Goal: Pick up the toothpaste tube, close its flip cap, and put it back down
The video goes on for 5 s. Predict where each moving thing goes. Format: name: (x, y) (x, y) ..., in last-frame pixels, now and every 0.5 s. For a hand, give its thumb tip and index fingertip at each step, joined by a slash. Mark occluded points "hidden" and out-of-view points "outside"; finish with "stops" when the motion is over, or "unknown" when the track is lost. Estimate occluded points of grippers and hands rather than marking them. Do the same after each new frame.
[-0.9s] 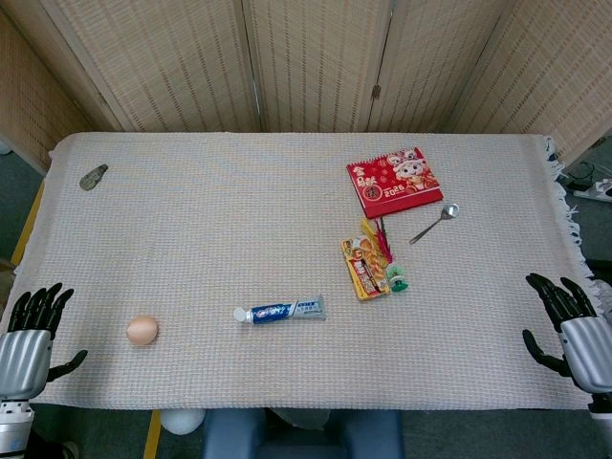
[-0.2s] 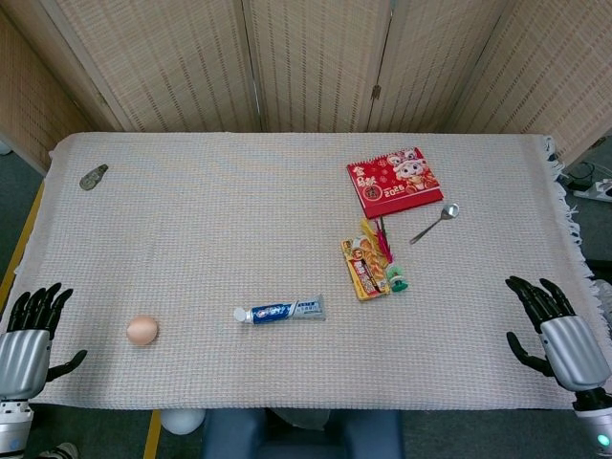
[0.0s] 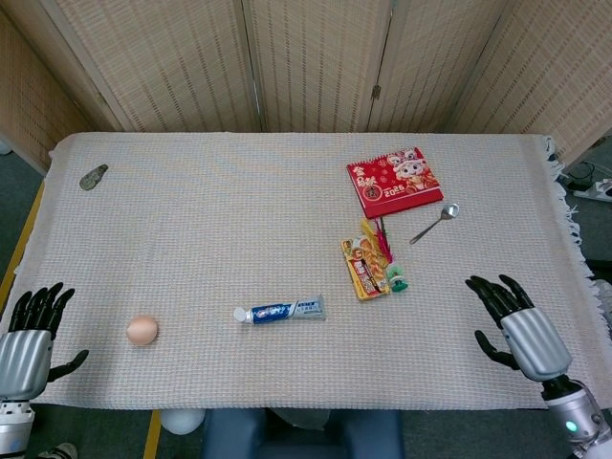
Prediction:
blue and white toothpaste tube: (283, 311) (283, 311) (283, 311) (283, 311) (283, 311) (283, 314) (305, 304) (317, 296) (311, 296) (307, 302) (308, 305)
left robot hand: (87, 351)/(74, 290) (83, 355)/(70, 292) (82, 355)/(67, 293) (73, 356)/(58, 294) (70, 357)/(54, 295) (73, 355)/(58, 294) (124, 337)/(126, 288) (187, 323)/(210, 295) (222, 333)/(252, 307) (240, 339)/(270, 315) (235, 339)/(264, 314)
right robot hand: (477, 332)/(466, 281) (376, 325)/(349, 282) (311, 328)/(278, 290) (286, 328)/(261, 299) (286, 325)/(265, 298) (285, 322)/(267, 300) (308, 310)/(291, 289) (323, 302)/(304, 280) (316, 302)/(296, 281) (313, 308)/(292, 287) (314, 311)/(293, 289)

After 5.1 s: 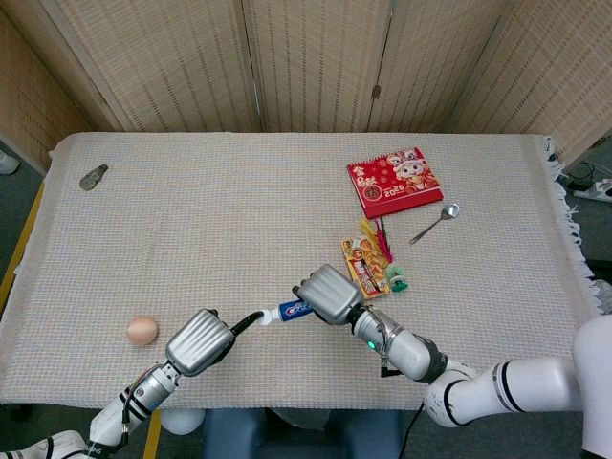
blue and white toothpaste tube: (308, 305) (304, 304) (303, 304) (288, 318) (267, 326) (253, 331) (251, 334) (250, 335) (268, 327) (303, 314) (309, 310)
left robot hand: (234, 339)/(263, 314) (232, 338)/(255, 312) (220, 333)/(232, 282) (213, 329)/(210, 257) (233, 337)/(227, 258) (251, 342)/(247, 262) (257, 342)/(254, 262) (257, 340)/(254, 261) (245, 335)/(239, 258) (224, 328)/(215, 255) (184, 312)/(168, 246)
right robot hand: (315, 311)/(294, 290) (310, 309)/(292, 290) (310, 311)/(297, 292) (294, 327)/(284, 307) (273, 335)/(263, 314) (258, 340)/(248, 319) (254, 344)/(242, 320) (252, 346)/(241, 320) (271, 336)/(260, 313) (304, 322)/(291, 302) (337, 300)/(317, 272)

